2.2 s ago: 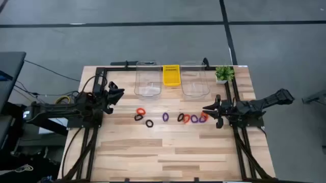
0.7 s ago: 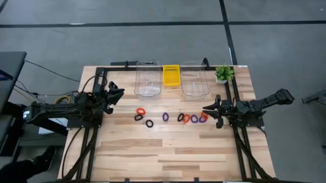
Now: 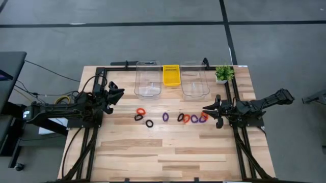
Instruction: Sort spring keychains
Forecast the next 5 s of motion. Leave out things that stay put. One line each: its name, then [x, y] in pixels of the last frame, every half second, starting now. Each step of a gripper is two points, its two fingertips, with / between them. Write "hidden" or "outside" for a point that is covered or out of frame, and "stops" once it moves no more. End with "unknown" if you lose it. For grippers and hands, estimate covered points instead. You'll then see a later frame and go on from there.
robot's left gripper: [125, 90]/[124, 92] [125, 90]/[124, 92] [125, 90]/[124, 92] [125, 90]/[124, 92] [125, 90]/[124, 92] [125, 90]/[124, 92] [128, 94]/[127, 97] [126, 90]/[125, 93] [139, 106]/[138, 109] [154, 121]/[153, 124] [156, 123]/[154, 126]
robot's right gripper: [202, 111]/[202, 108] [202, 111]/[202, 108] [202, 111]/[202, 108] [202, 111]/[202, 108] [202, 111]/[202, 108] [206, 106]/[206, 104] [204, 107]/[204, 105] [198, 113]/[198, 110] [200, 114]/[201, 112] [205, 114]/[206, 112] [203, 117]/[204, 115]

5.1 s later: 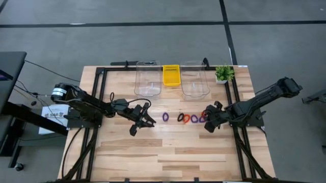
red spring keychain: [204, 115] [204, 115] [203, 115] [201, 115] [195, 109] [196, 101] [193, 93] [185, 81] [177, 77] [171, 74] hidden
robot's right gripper: [203, 117]/[204, 115] [204, 118]/[204, 116] [203, 118]/[204, 116] [201, 118]/[201, 118] [194, 112]/[194, 112] [193, 103]/[193, 103] [193, 89]/[193, 89] [186, 77]/[186, 77] [177, 72]/[177, 72] [168, 70]/[168, 70] [169, 70]/[169, 70]

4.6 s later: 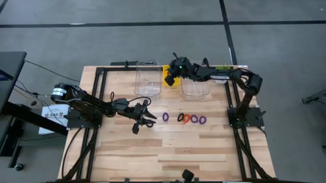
red spring keychain: [170, 74] hidden hidden [172, 82] stops
red spring keychain: [186, 118] [186, 118] [186, 118] [186, 118] [186, 118] [186, 118] [186, 118] [186, 118] [185, 119] [183, 121] [180, 125]
robot's right gripper: [167, 70]/[167, 70] [169, 70]/[170, 70] [170, 72]/[171, 70] [176, 78]/[177, 76] [184, 109]/[184, 107] [189, 121]/[188, 119] [188, 124]/[187, 121] [184, 124]/[184, 122] [184, 121]/[184, 120] [181, 122]/[181, 122] [179, 127]/[179, 127]

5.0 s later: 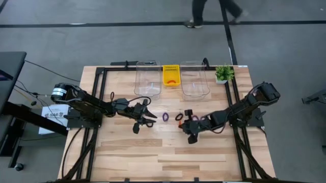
red spring keychain: [180, 125] [174, 109] [170, 88] [170, 76] [170, 76] [170, 77] [170, 77] [171, 78] [171, 78] stops
robot's right gripper: [179, 127]/[179, 127] [174, 116]/[174, 116] [168, 88]/[168, 88] [169, 73]/[169, 73] [169, 72]/[169, 72] [169, 73]/[169, 73] [169, 74]/[169, 74] stops

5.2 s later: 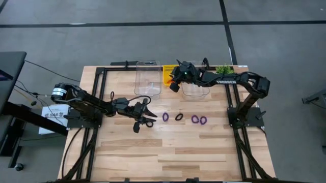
robot's left gripper: [157, 117]/[156, 121] [157, 117]/[156, 121] [157, 117]/[156, 121] [157, 117]/[156, 121] [158, 117]/[157, 120] [157, 114]/[156, 117] [152, 118]/[152, 121] [144, 120]/[144, 122] [143, 114]/[144, 117] stops
robot's right gripper: [170, 76]/[170, 74] [166, 82]/[167, 80] [171, 107]/[171, 105] [177, 127]/[176, 125] [188, 123]/[188, 121] [190, 118]/[190, 116] stops

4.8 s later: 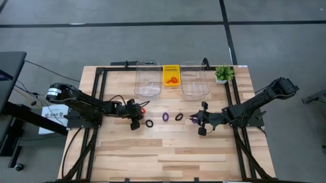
red spring keychain: [141, 111] [141, 111] [141, 111] [141, 111] [141, 111] [142, 111] [142, 112] [143, 111] [144, 109] [150, 111] [152, 115]
robot's left gripper: [143, 114]/[143, 117] [143, 112]/[144, 115] [143, 111]/[144, 114] [143, 111]/[144, 114] [142, 109]/[144, 113] [142, 111]/[143, 115] [143, 112]/[144, 115] [144, 112]/[144, 114] [146, 111]/[146, 112] [153, 113]/[153, 115] [154, 116]/[154, 118]
robot's right gripper: [189, 119]/[190, 117] [189, 119]/[190, 117] [189, 119]/[190, 117] [189, 119]/[190, 117] [189, 119]/[190, 117] [189, 119]/[190, 117] [189, 119]/[190, 117] [189, 119]/[190, 117] [189, 119]/[190, 117] [188, 119]/[188, 117] [184, 126]/[184, 123]

